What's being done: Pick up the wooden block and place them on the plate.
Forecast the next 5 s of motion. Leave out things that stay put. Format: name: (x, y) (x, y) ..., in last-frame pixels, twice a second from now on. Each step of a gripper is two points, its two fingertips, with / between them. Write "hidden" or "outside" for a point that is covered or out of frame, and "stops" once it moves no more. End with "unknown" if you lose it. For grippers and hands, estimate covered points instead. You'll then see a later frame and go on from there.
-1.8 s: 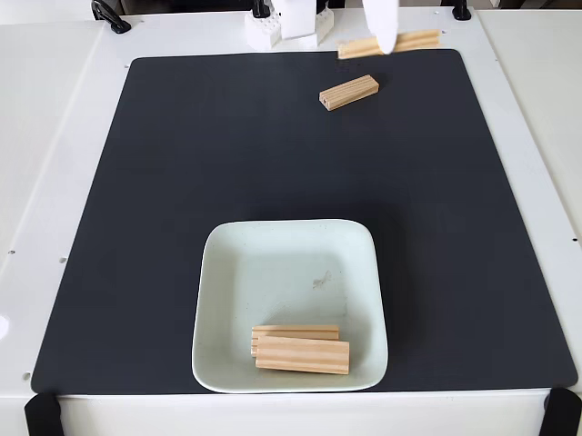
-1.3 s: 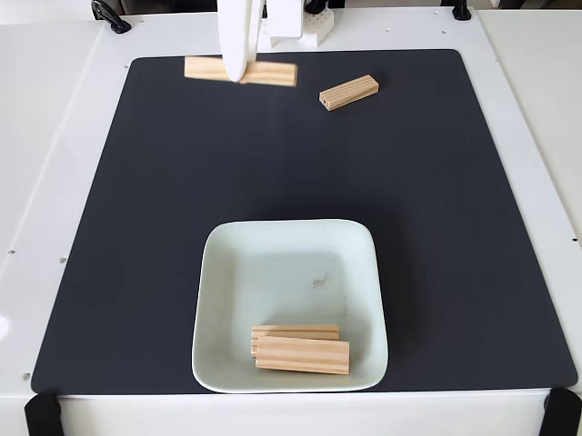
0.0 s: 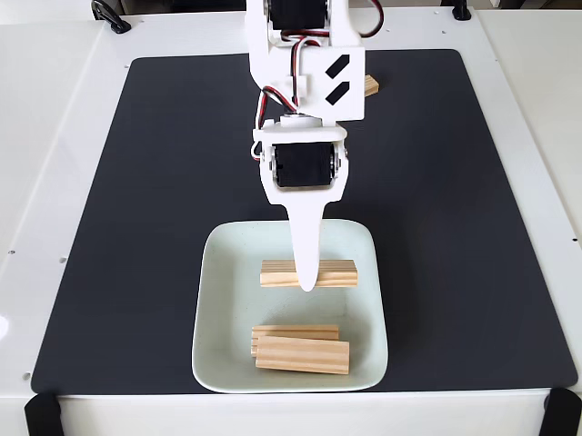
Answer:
wooden block: (308, 273) (294, 275) (279, 276) (276, 310) (276, 303) stops
gripper: (307, 274)/(308, 284) (289, 277)/(289, 288) (274, 277)/(272, 287) (283, 278)/(281, 298) (285, 278)/(283, 309) (310, 189)/(310, 189) (345, 104)/(345, 104) (363, 87)/(363, 87) (358, 50)/(358, 50) (352, 67)/(352, 67) (350, 79)/(350, 79)

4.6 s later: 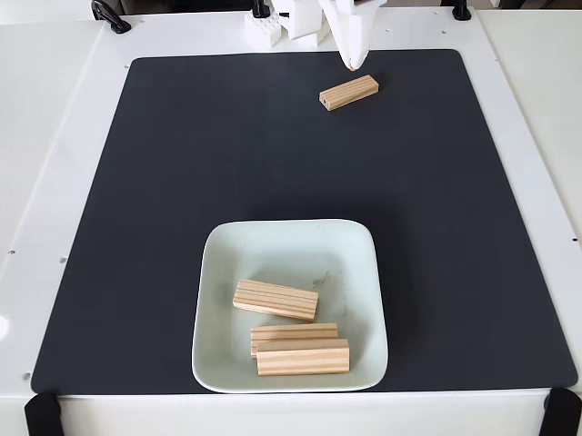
gripper: (352, 69)/(352, 69) (350, 79)/(350, 79) (358, 75)/(358, 75) (346, 66)/(346, 66) (335, 70)/(335, 70) (331, 72)/(331, 72) (334, 73)/(346, 76) (334, 73)/(363, 81) (330, 77)/(357, 87) (332, 82)/(360, 91) (331, 82)/(359, 91)

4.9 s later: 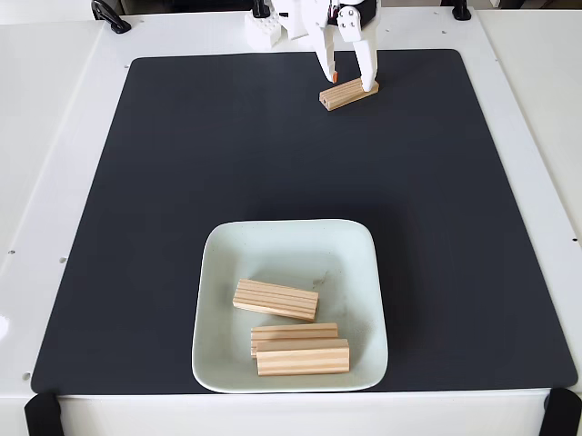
wooden block: (349, 93) (349, 93) (349, 93) (350, 92) (350, 92) (351, 91) (406, 55) (370, 71) (309, 103) (288, 183) (274, 248)
gripper: (332, 82)/(360, 91) (330, 82)/(358, 92) (326, 88)/(352, 99) (329, 92)/(355, 103) (330, 92)/(341, 97) (333, 93)/(345, 97) (395, 70)/(410, 70) (396, 34)/(406, 35) (297, 112)/(297, 118) (256, 214)/(254, 223) (270, 247)/(269, 259)

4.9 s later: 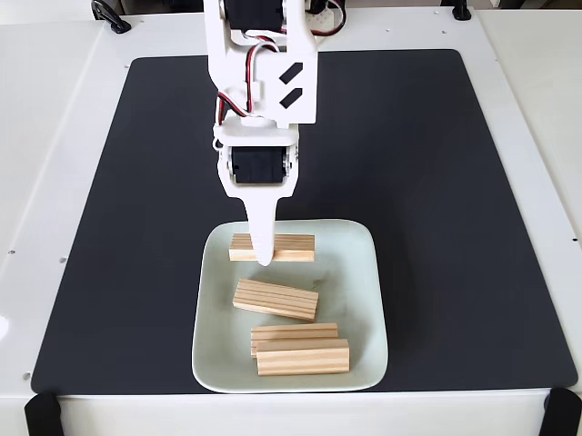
wooden block: (272, 248) (281, 248) (290, 249) (288, 276) stops
gripper: (267, 246)/(266, 257) (269, 247)/(268, 259) (284, 248)/(284, 259) (277, 246)/(269, 295) (280, 195)/(280, 195) (298, 85)/(298, 85) (312, 1)/(312, 1) (291, 16)/(291, 16) (276, 99)/(276, 99) stops

